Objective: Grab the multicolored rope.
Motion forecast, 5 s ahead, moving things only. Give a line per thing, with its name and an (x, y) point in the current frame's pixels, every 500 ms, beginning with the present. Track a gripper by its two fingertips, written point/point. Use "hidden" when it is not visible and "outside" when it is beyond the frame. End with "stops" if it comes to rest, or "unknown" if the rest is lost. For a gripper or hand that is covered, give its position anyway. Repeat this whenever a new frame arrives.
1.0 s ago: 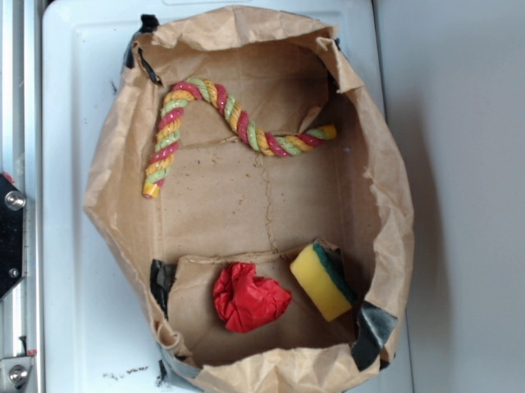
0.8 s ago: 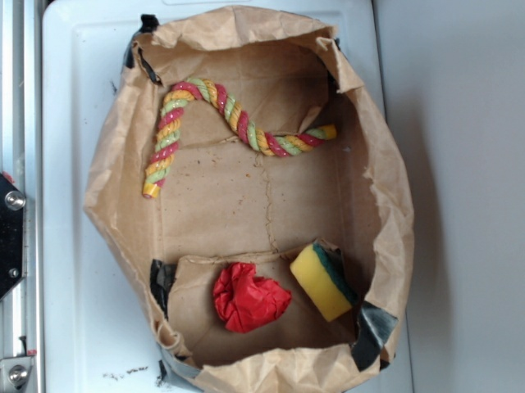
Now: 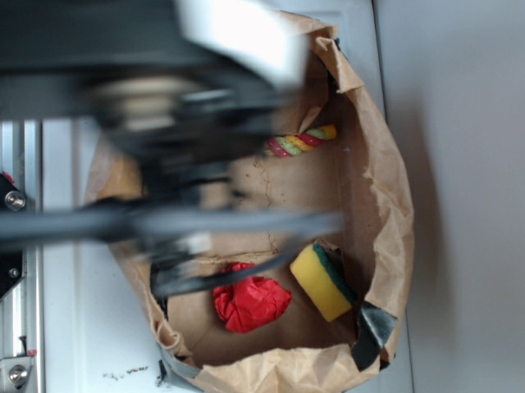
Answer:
robot's right gripper: (192, 70)/(209, 179) (287, 54)/(285, 155) (295, 68)/(279, 155) (313, 77)/(292, 155) (303, 87)/(279, 157) (295, 94)/(272, 162) (283, 85)/(264, 155) (276, 81)/(260, 152) (276, 81)/(260, 152) (296, 64)/(283, 137) (298, 56)/(289, 129)

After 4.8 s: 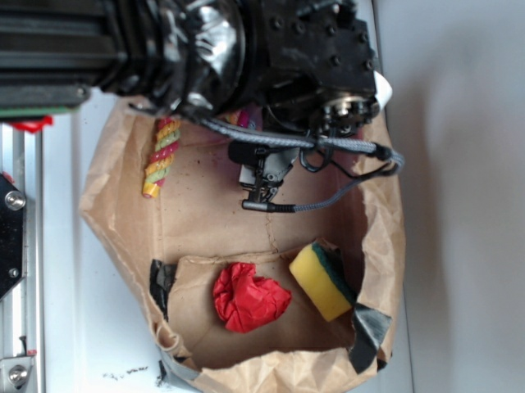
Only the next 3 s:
multicolored twisted rope: (233, 120) (233, 120) (233, 120) (233, 120) (233, 120) (228, 124) (210, 132)
robot's right gripper: (296, 56)/(286, 129) (301, 71)/(292, 142) (307, 89)/(299, 157) (307, 97)/(301, 153) (300, 109)/(297, 145) (287, 104)/(286, 137) (267, 105)/(269, 144)

